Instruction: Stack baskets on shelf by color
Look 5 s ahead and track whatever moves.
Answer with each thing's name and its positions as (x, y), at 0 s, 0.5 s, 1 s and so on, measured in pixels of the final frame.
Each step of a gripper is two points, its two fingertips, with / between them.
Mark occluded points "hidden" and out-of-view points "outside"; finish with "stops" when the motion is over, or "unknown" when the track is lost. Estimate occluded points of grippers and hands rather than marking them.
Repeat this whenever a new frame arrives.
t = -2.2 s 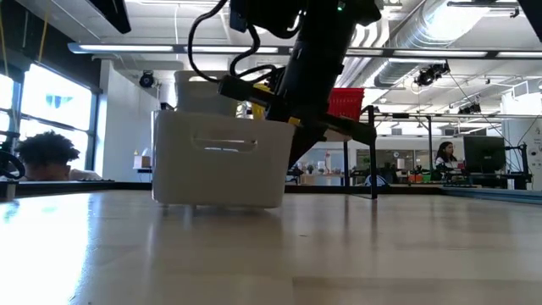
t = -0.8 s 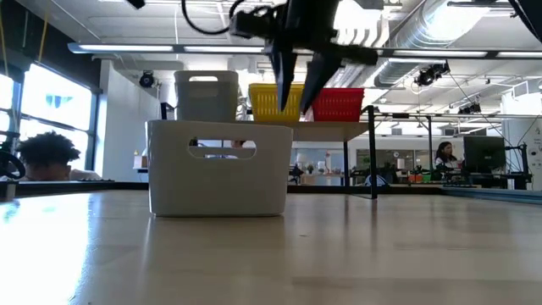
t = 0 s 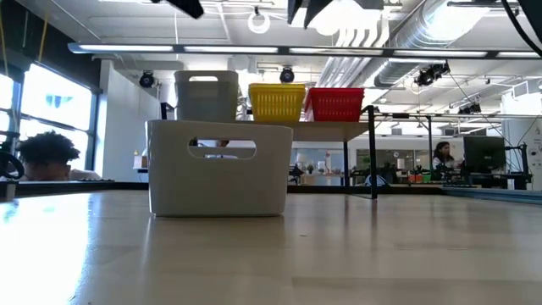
white plastic basket: (219, 169) (219, 169) (219, 169) (213, 143) (196, 78) (176, 15) (193, 3) (207, 14) (211, 44) (210, 66) (209, 78)
left gripper: (196, 19)/(203, 13) (193, 98)/(207, 96) (183, 156)/(197, 154) (160, 141)/(167, 133) (140, 91)/(147, 84) outside (180, 12)/(185, 8) (184, 23)/(188, 19) (187, 47)/(191, 44) (186, 63)/(190, 61) (186, 70)/(189, 68)
right gripper: (289, 25)/(305, 28) (297, 20)/(312, 24) (302, 18)/(317, 21) (302, 18)/(317, 21) (302, 18)/(317, 21) (302, 18)/(317, 21) (302, 18)/(317, 22) (302, 19)/(317, 23) (303, 24)/(317, 27) stops

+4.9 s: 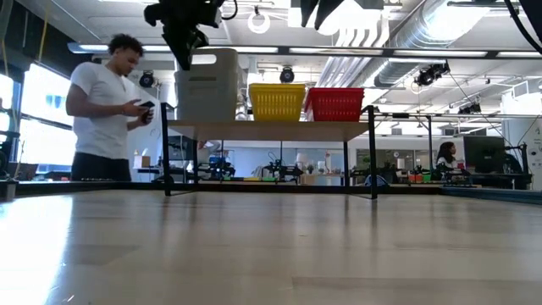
white plastic basket: (209, 77) (209, 80) (209, 80) (209, 80) (211, 69) (213, 76) (213, 83) (213, 88) stops
left gripper: (185, 70)/(189, 68) (188, 71)/(191, 69) (188, 71)/(191, 69) (188, 72)/(191, 69) (191, 60)/(194, 57) (194, 66)/(197, 63) (193, 65)/(197, 64) (193, 48)/(196, 47) (172, 22)/(190, 17) (161, 21)/(173, 12) (150, 33)/(151, 22)
right gripper: (303, 27)/(317, 30) (303, 27)/(317, 30) (303, 27)/(317, 30) (303, 27)/(317, 30) (303, 27)/(317, 30) (303, 27)/(317, 30) (303, 27)/(316, 30) (305, 22)/(318, 25) (332, 23)/(343, 24) (352, 16)/(358, 14) (368, 5)/(371, 3)

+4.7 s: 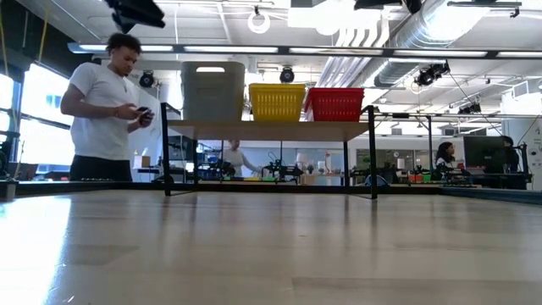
left gripper: (163, 27)/(164, 15) (141, 37)/(142, 27) (144, 58)/(144, 47) (152, 85)/(154, 73) (151, 101)/(154, 90) (150, 116)/(153, 108) stops
right gripper: (354, 8)/(357, 6) (377, 3)/(379, 1) (401, 14)/(404, 10) (427, 14)/(429, 10) (421, 47)/(424, 39) (415, 81)/(418, 67) (413, 87)/(417, 73) stops

